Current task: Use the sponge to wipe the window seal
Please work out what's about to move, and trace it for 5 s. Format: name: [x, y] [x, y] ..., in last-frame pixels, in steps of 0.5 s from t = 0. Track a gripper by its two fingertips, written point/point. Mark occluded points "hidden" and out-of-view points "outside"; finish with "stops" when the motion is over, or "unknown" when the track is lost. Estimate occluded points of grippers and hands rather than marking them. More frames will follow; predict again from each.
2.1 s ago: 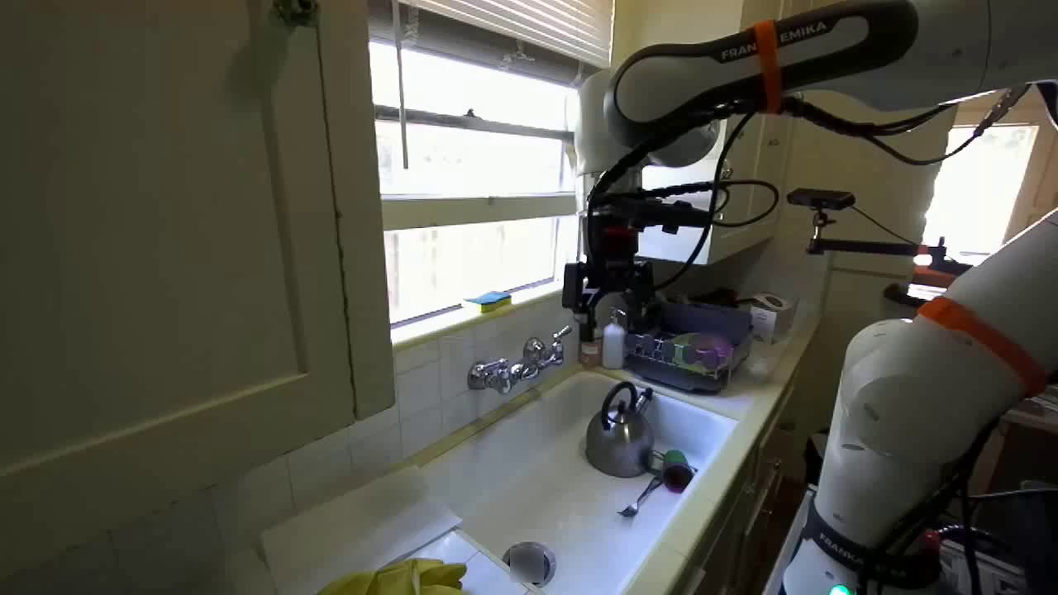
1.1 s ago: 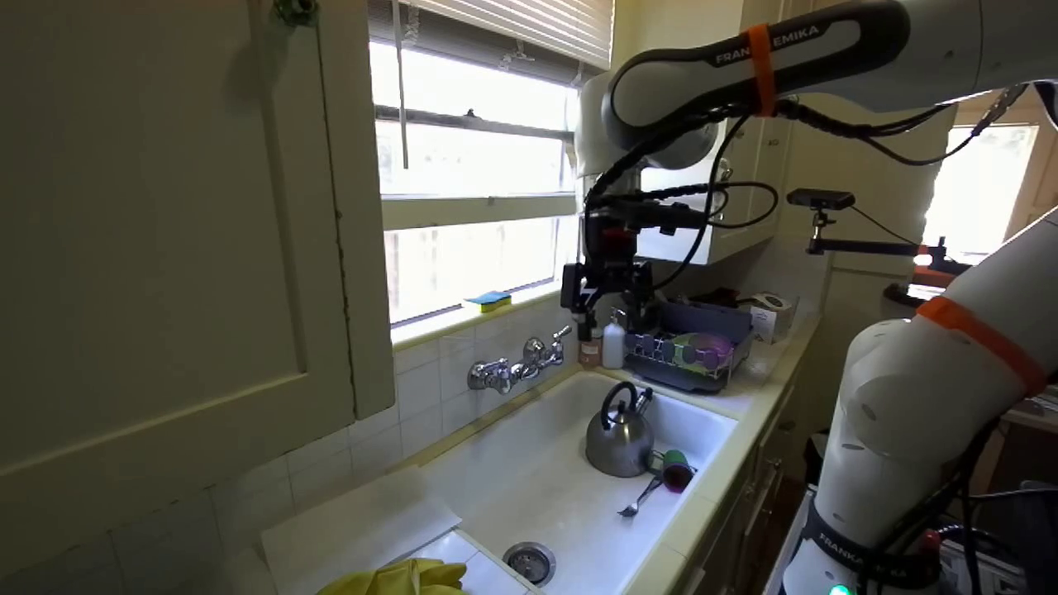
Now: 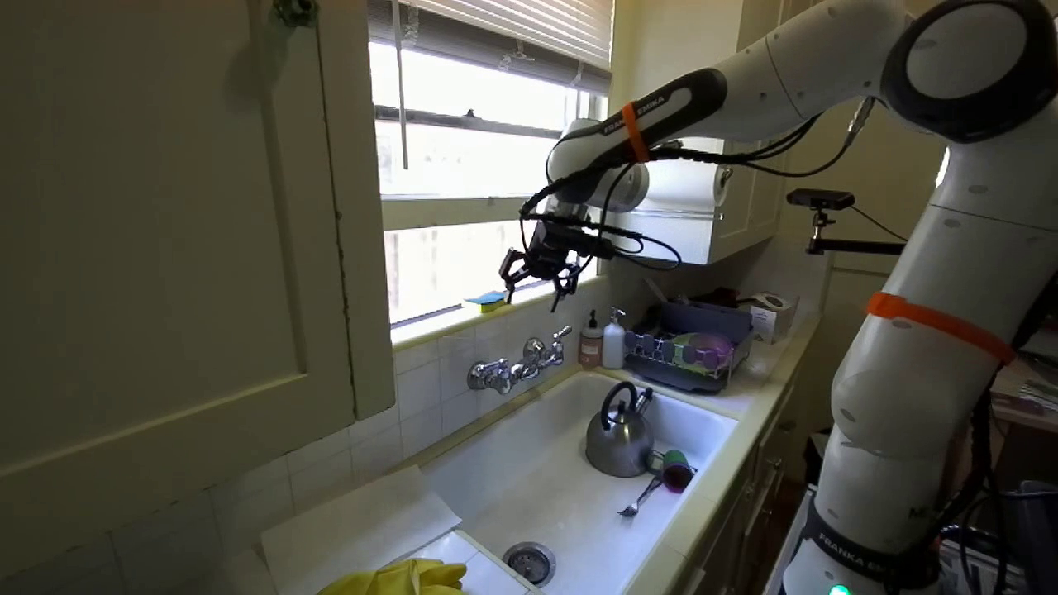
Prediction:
gripper: [550, 310]/[510, 303] [548, 297]/[511, 294] [554, 295]/[518, 293] [554, 295]/[518, 293] [546, 277]/[514, 278] [529, 271]/[503, 276] [502, 279]/[493, 281] [491, 289]/[491, 289] [491, 292]/[490, 292] stops

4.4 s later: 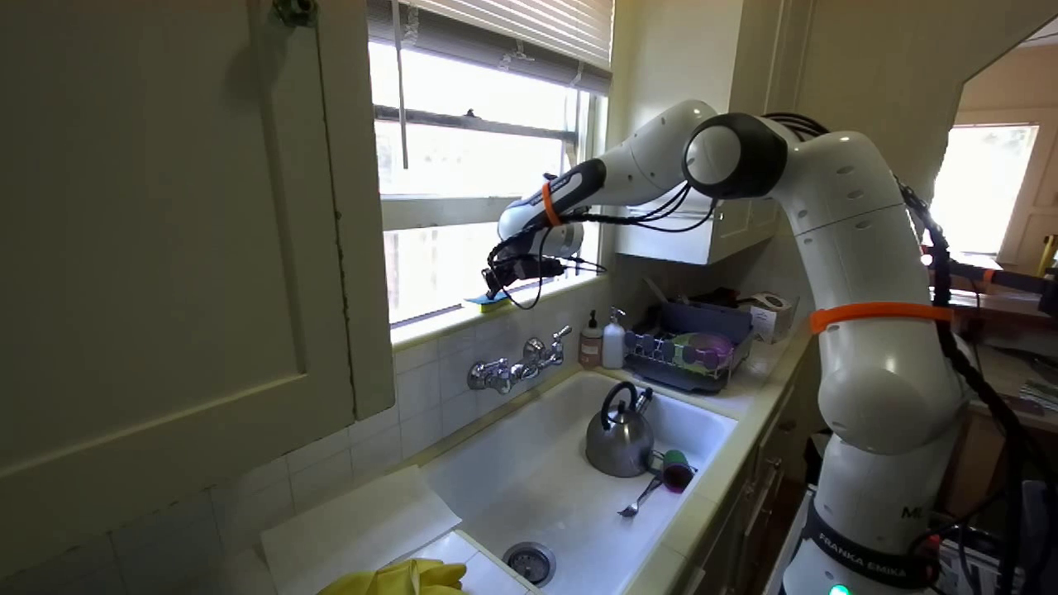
blue and yellow sponge: [488, 304] [494, 302] [501, 300] [510, 298] [517, 297] [510, 299] [495, 303] [487, 304] [474, 308] [461, 312] [451, 315]
gripper: [490, 297]/[490, 297] [492, 297]/[492, 298] [501, 296]/[501, 296] [514, 294]/[513, 294] [521, 293]/[521, 293] [514, 294]/[513, 294] [498, 298]/[498, 298] [490, 301]/[489, 301] [477, 305]/[477, 305] [465, 310]/[465, 310] [452, 314]/[452, 314]

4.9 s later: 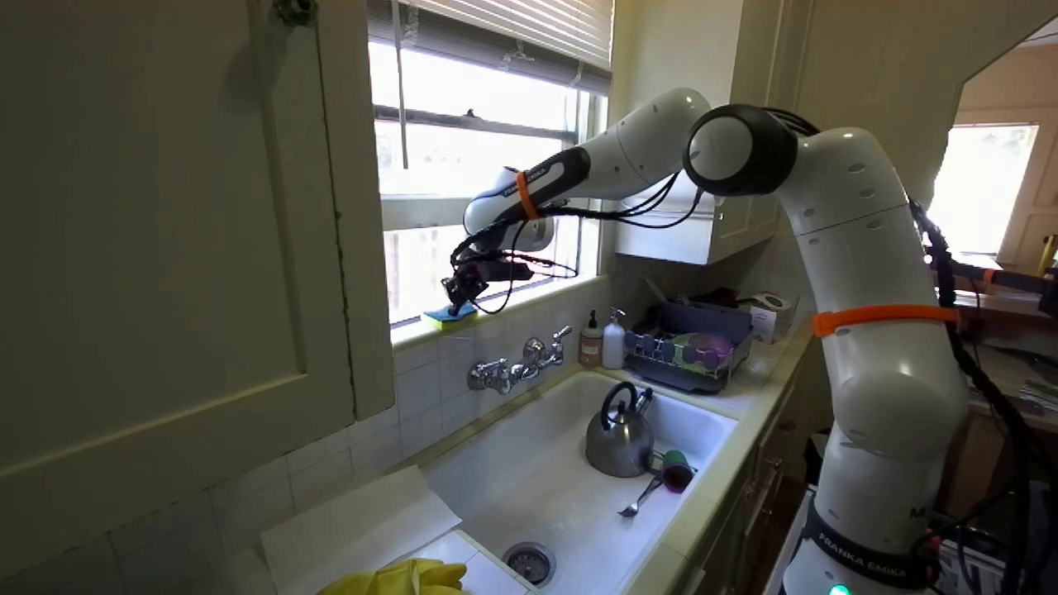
blue and yellow sponge: [450, 316] [462, 313] [474, 310] [487, 307] [505, 302] [514, 299] stops
gripper: [453, 313]/[453, 313] [451, 314]/[451, 314] [469, 310]/[469, 310] [491, 305]/[491, 305] [511, 301]/[511, 301] [517, 296]/[517, 296] [515, 294]/[515, 294] [522, 294]/[522, 294] [524, 292]/[524, 292] [521, 290]/[520, 290] [520, 284]/[517, 285]

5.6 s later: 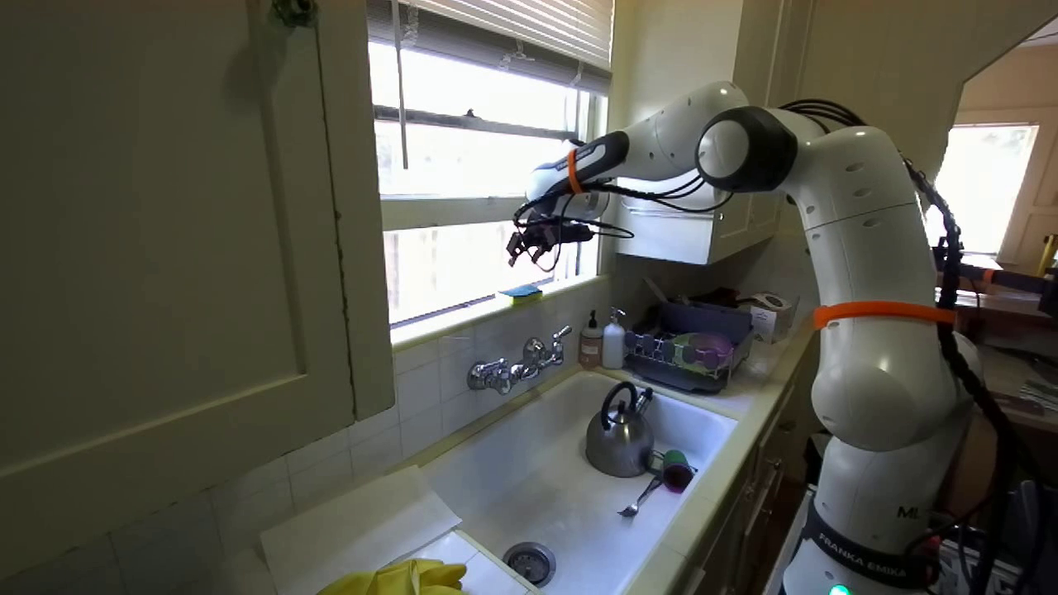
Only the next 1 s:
gripper: [533, 263]/[513, 266] [551, 254]/[528, 259] [563, 248]/[540, 256]

